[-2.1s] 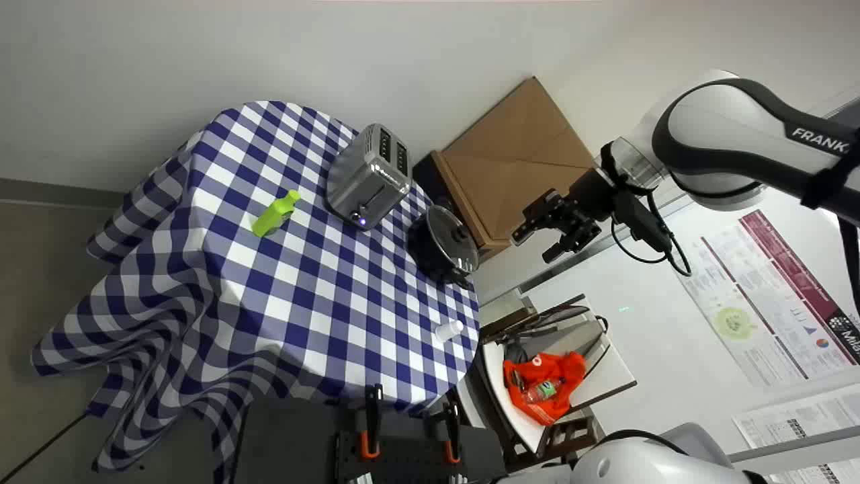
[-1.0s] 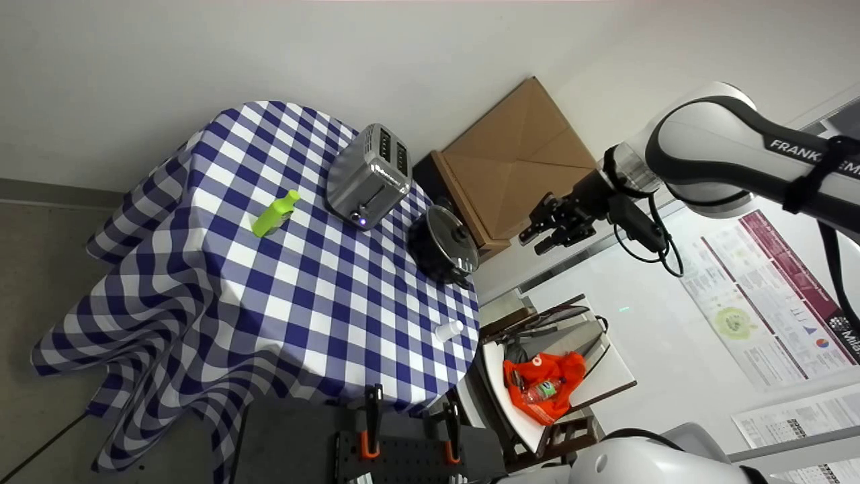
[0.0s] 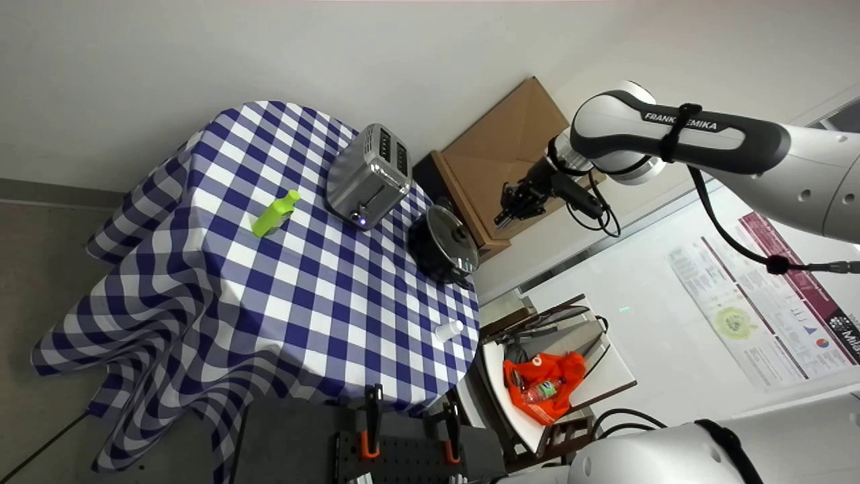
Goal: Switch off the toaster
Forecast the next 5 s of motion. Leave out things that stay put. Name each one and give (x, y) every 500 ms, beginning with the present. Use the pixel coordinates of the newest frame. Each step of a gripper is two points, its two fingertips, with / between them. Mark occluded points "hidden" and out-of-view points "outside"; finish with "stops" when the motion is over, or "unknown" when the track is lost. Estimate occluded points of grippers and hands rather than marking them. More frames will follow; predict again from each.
gripper: (498, 227)/(498, 226) (475, 228)/(474, 228) (451, 232)/(451, 232) (431, 234)/(430, 234) (410, 231)/(410, 231) (389, 235)/(389, 235) (375, 235)/(374, 235) (369, 231)/(368, 231) stops

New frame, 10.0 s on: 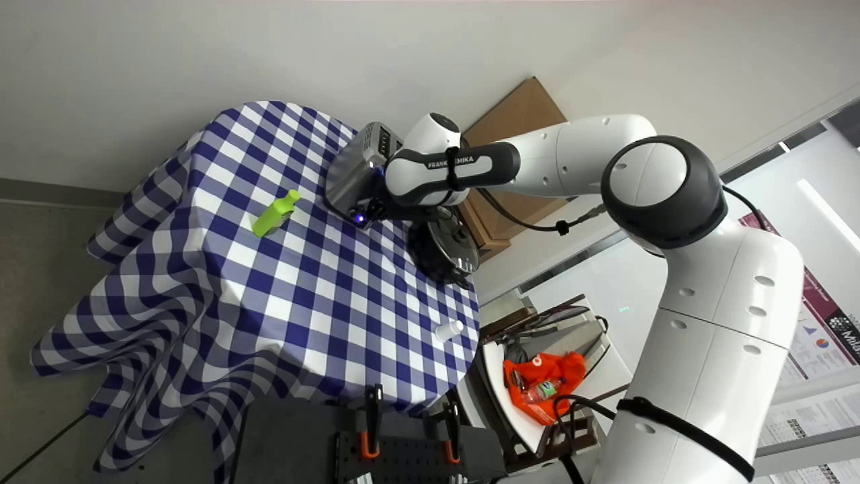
gripper: (365, 227)/(364, 227) (364, 227)/(363, 227) (360, 228)/(360, 228) (360, 227)/(359, 227) (358, 222)/(357, 222) (355, 209)/(354, 209) (362, 207)/(362, 207) (360, 214)/(360, 214) (358, 223)/(358, 223) (355, 220)/(355, 220) (357, 212)/(357, 212)

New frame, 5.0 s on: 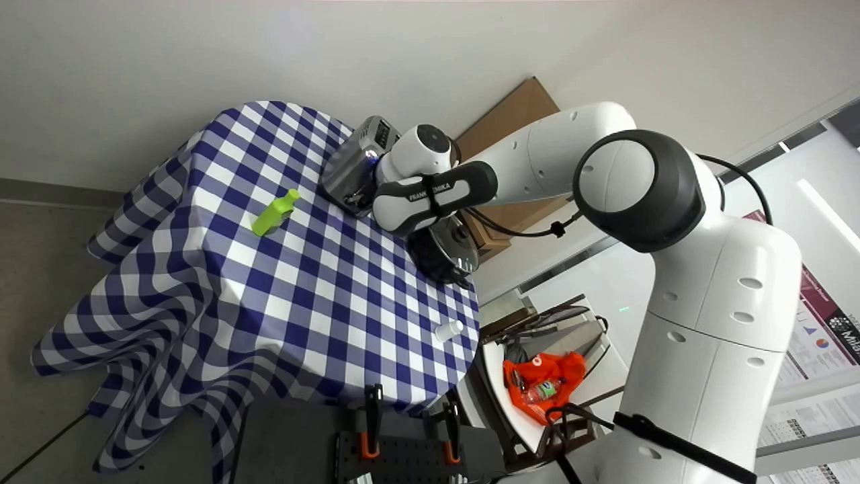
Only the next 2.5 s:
gripper: (357, 212)/(357, 212) (354, 214)/(354, 214) (387, 215)/(387, 215) (432, 205)/(432, 205) (462, 187)/(461, 186) (481, 197)/(481, 197)

